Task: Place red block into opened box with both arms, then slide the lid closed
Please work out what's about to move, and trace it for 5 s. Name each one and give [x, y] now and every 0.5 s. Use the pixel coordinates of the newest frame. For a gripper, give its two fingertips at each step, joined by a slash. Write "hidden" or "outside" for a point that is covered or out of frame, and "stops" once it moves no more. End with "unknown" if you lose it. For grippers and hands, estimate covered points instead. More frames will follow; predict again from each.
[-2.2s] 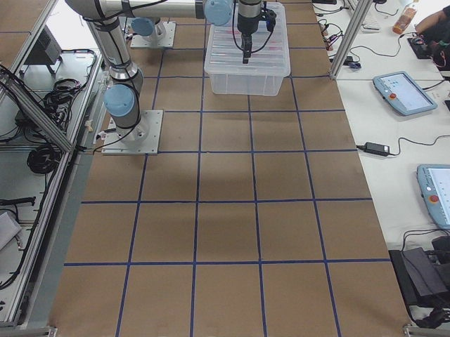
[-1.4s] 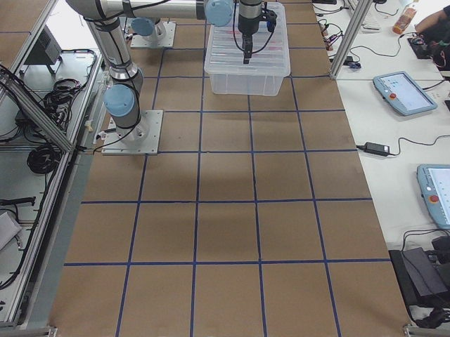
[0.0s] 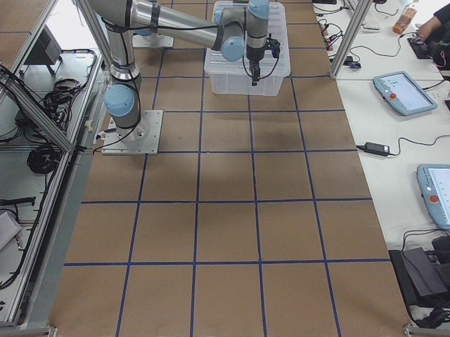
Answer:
clear plastic box lid: [248, 38] [249, 47] [249, 54] [249, 59] stops
robot's left gripper: outside outside outside outside outside outside outside/[247, 0] [243, 5]/[250, 10] [241, 12]/[248, 16] [242, 15]/[244, 17] outside/[247, 0]
robot's right gripper: [252, 72]/[254, 85] [254, 82]/[257, 94] [258, 92]/[260, 105] [260, 99]/[261, 113] [260, 100]/[261, 113] [258, 73]/[260, 86] [251, 46]/[254, 60] stops

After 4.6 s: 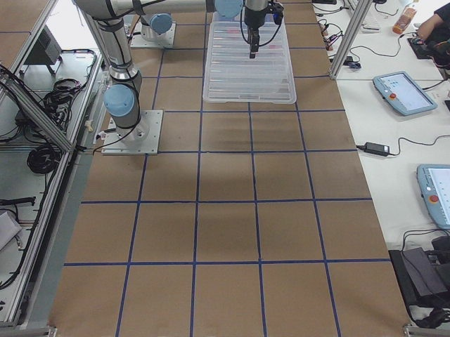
clear plastic box lid: [250, 60] [250, 60] [250, 60] [250, 60] [250, 60] [250, 60] [250, 60] [250, 60] [250, 58] [249, 49] [249, 41]
robot's left gripper: [241, 14]/[244, 16] outside outside [246, 4]/[247, 7] [248, 17]/[249, 20] [251, 22]/[251, 25] [255, 12]/[257, 20] outside/[256, 7] outside outside outside
robot's right gripper: [250, 45]/[252, 58] [250, 44]/[252, 58] [250, 44]/[252, 58] [250, 44]/[252, 58] [254, 52]/[255, 66] [254, 78]/[254, 92] [249, 98]/[249, 112] [244, 107]/[245, 122] [241, 107]/[242, 122] [244, 98]/[246, 112] [245, 81]/[249, 93]

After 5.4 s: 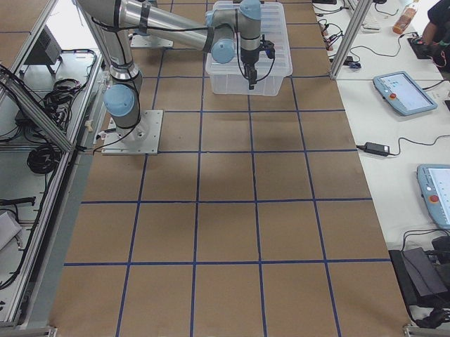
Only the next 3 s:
robot's left gripper: outside outside outside outside outside outside outside/[251, 1]
robot's right gripper: [247, 77]/[252, 89] [250, 74]/[255, 86] [256, 54]/[259, 66] [249, 45]/[249, 59] [246, 44]/[245, 58] stops

